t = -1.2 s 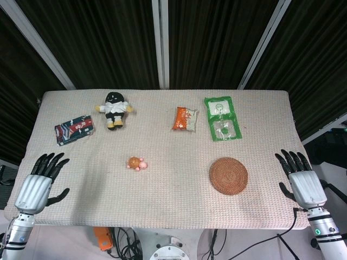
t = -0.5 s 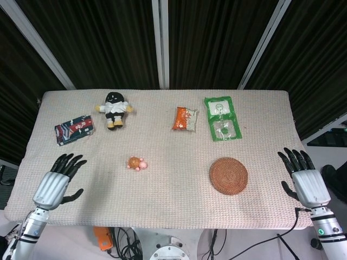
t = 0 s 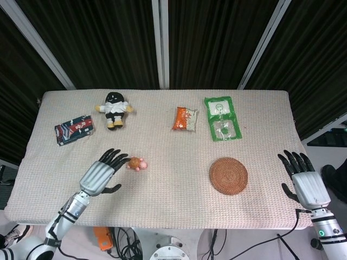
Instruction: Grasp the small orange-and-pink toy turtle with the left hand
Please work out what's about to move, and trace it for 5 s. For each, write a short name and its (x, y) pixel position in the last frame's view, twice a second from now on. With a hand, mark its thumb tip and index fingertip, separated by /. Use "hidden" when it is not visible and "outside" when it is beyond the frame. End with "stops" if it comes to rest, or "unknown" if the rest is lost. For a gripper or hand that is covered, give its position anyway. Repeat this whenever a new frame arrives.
orange-and-pink toy turtle: (137, 164) (137, 164) (137, 164) (136, 165) (137, 167) (135, 168) (134, 168) (134, 167) (134, 168) (134, 170) (130, 168)
left robot hand: (120, 185)/(131, 159) (135, 176)/(146, 154) (135, 170)/(143, 152) (133, 170)/(138, 160) (134, 171)/(136, 162) (132, 173)/(136, 163) (131, 173)/(136, 162) (132, 172)/(135, 163) (132, 174)/(135, 162) (129, 177)/(137, 157) (129, 174)/(129, 165)

